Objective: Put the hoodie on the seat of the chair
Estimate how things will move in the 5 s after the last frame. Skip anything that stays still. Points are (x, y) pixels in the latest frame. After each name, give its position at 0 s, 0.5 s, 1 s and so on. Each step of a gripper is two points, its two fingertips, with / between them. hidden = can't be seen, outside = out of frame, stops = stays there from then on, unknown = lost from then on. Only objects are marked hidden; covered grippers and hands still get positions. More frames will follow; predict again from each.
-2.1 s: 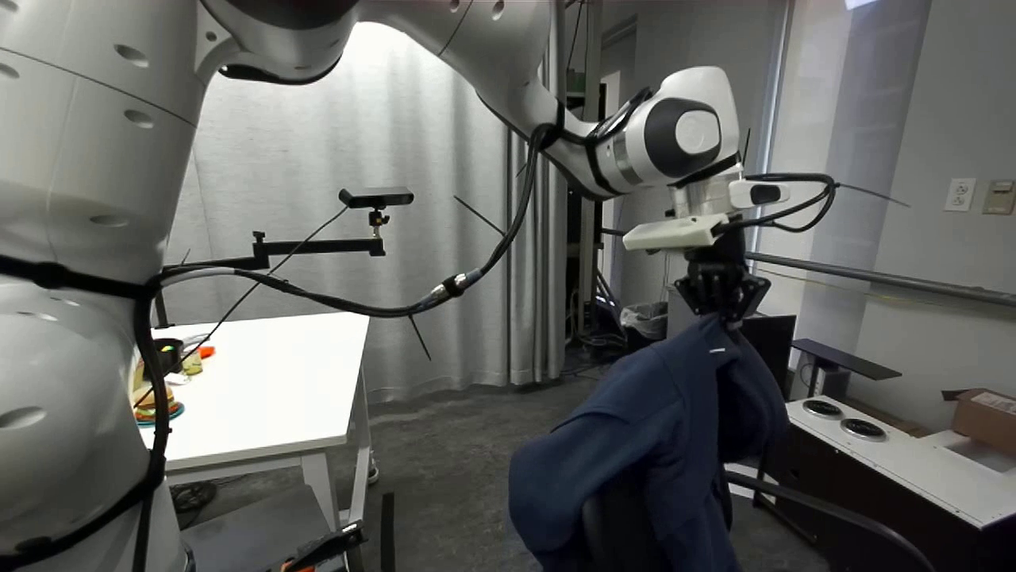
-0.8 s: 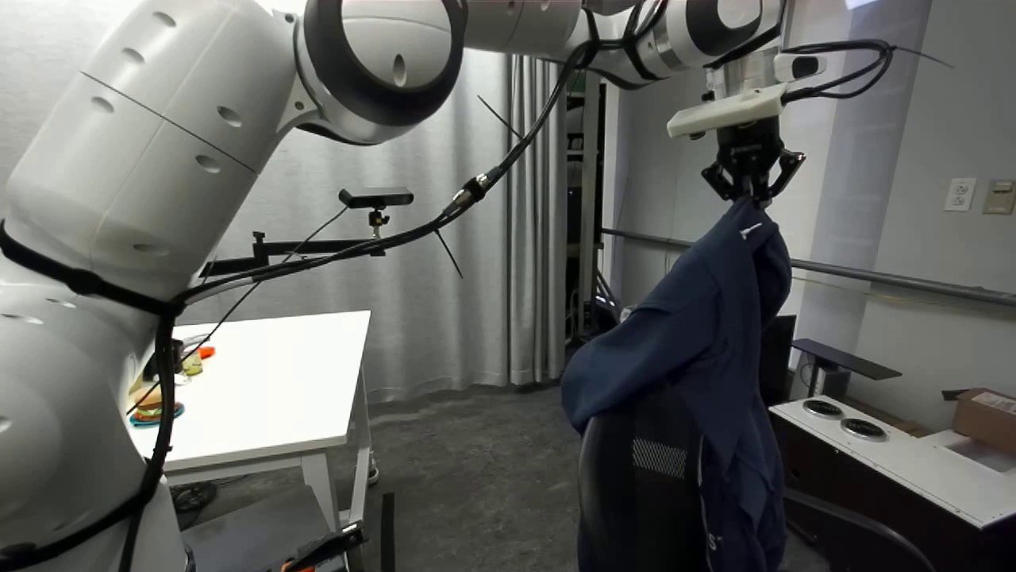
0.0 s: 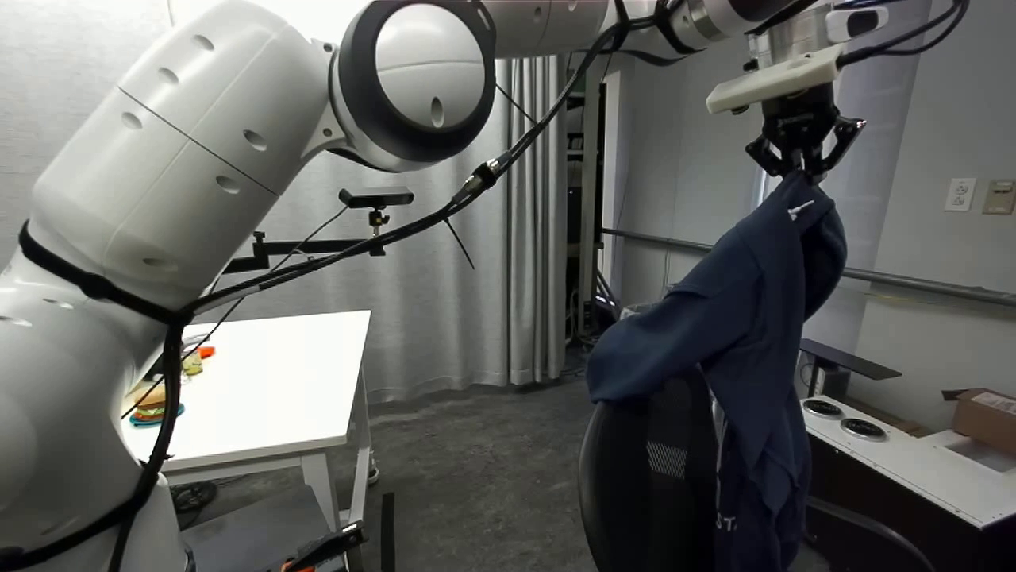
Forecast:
navy blue hoodie: (740, 346) (799, 349) (823, 366) (815, 409) (796, 462) (752, 470) (708, 479) (679, 485) stops
gripper: (816, 200)/(806, 201) (900, 205)/(888, 206) (944, 223)/(930, 224) (934, 295)/(921, 295) (910, 403)/(890, 398) (901, 433)/(831, 415) (836, 384)/(761, 369) (717, 330)/(658, 321) (638, 337)/(583, 328) (652, 383)/(595, 370) (691, 425)/(630, 409)

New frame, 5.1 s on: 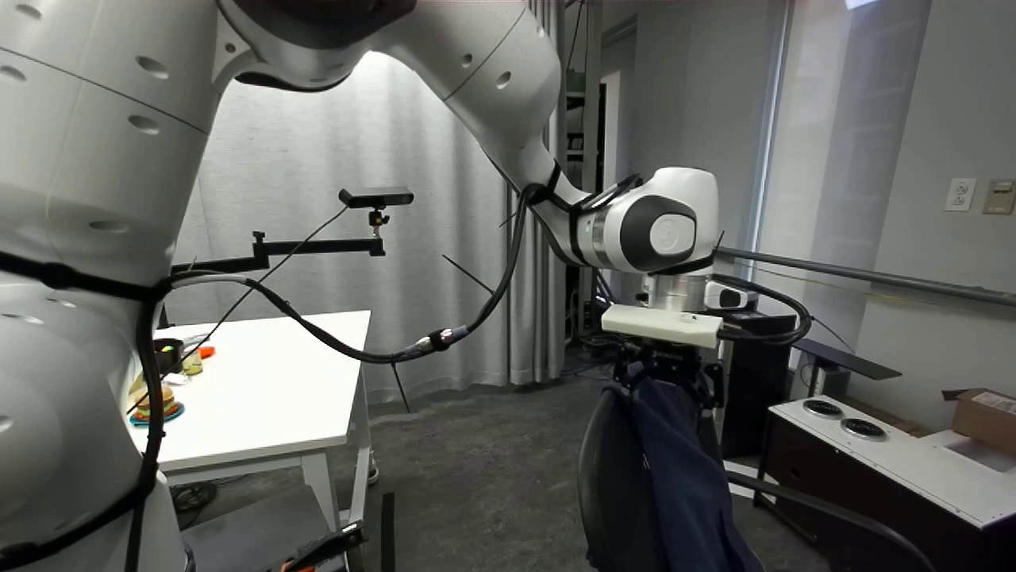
gripper: (698, 430)/(637, 414) (722, 443)/(667, 425) (707, 442)/(657, 426) (736, 429)/(684, 414) (725, 451)/(675, 435) (712, 455)/(663, 439) (720, 446)/(673, 431) (714, 442)/(669, 428) (707, 444)/(667, 428) (698, 446)/(663, 428) (687, 450)/(653, 429)

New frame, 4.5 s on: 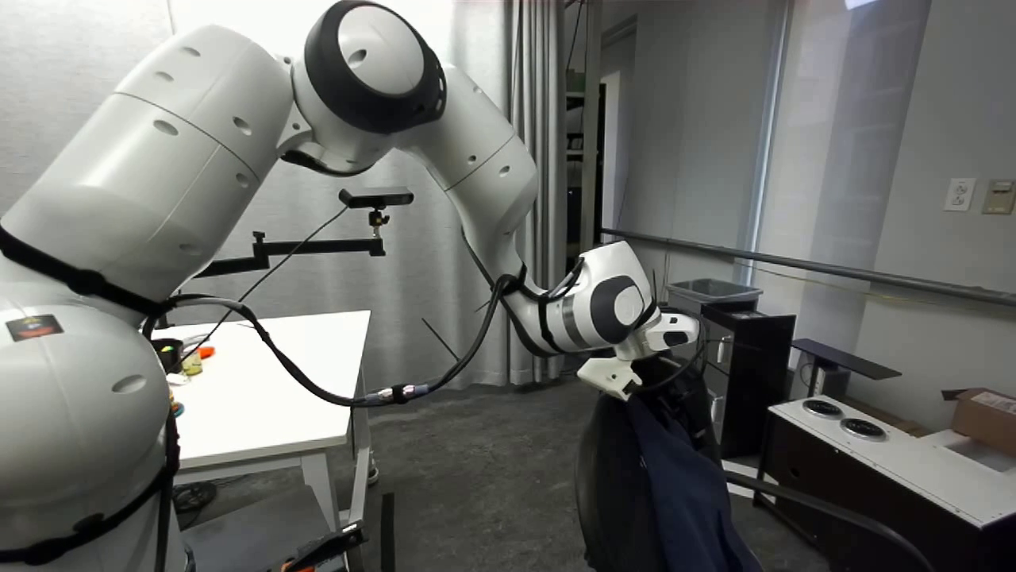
navy blue hoodie: (681, 489) (682, 493) (683, 496) (683, 499) (683, 499) (683, 495) (699, 487) (742, 492) (785, 501) (809, 512) (796, 522)
gripper: (699, 445)/(664, 428) (687, 450)/(654, 429) (676, 459)/(644, 429) (655, 451)/(640, 436) (648, 453)/(646, 452) (685, 465)/(683, 464) (764, 473)/(762, 471) (856, 493)/(852, 491) (984, 516)/(980, 514) outside outside

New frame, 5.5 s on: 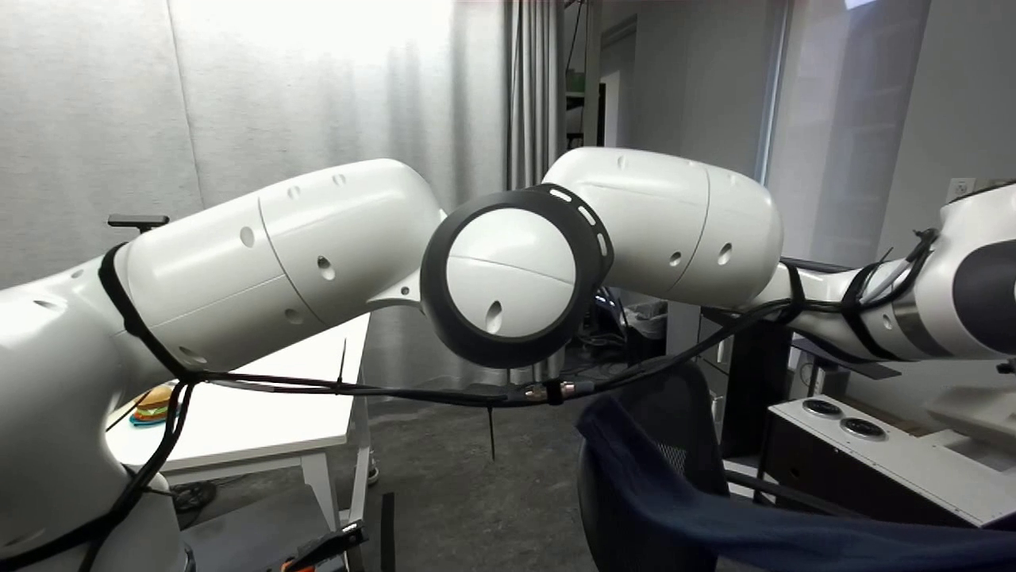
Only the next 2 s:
navy blue hoodie: (784, 532) hidden (886, 540) (840, 546) hidden
gripper: outside outside (921, 461)/(917, 460) (860, 475)/(857, 473) (849, 474)/(826, 466)

